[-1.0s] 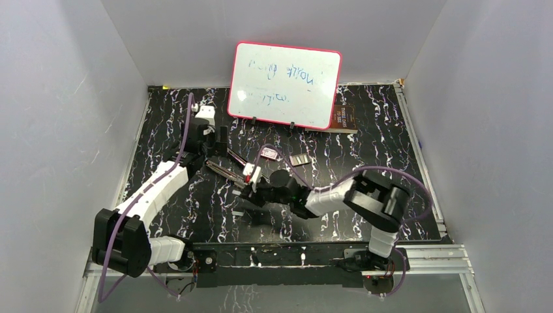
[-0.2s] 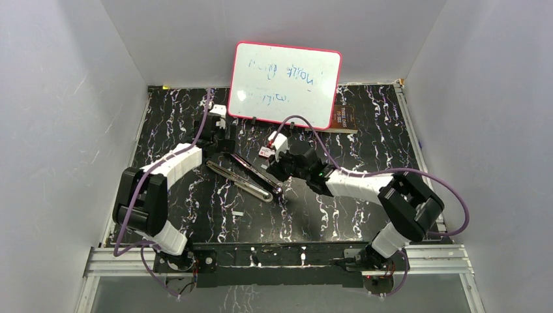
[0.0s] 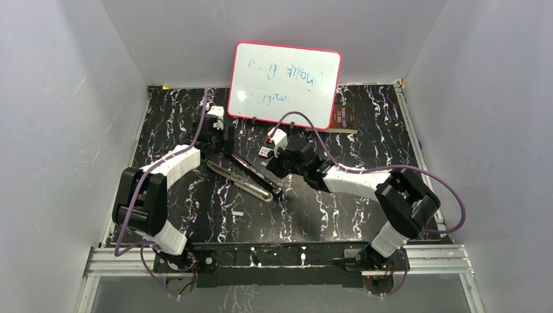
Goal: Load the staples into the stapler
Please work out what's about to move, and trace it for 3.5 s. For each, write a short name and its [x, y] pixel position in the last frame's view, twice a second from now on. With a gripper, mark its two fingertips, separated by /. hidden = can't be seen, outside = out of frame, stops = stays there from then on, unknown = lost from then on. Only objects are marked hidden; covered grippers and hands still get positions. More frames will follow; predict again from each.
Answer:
robot's right gripper: [267, 166]/[268, 165] [266, 167]/[268, 165] [265, 174]/[266, 173] [265, 174]/[266, 173] [266, 176]/[267, 175] stops

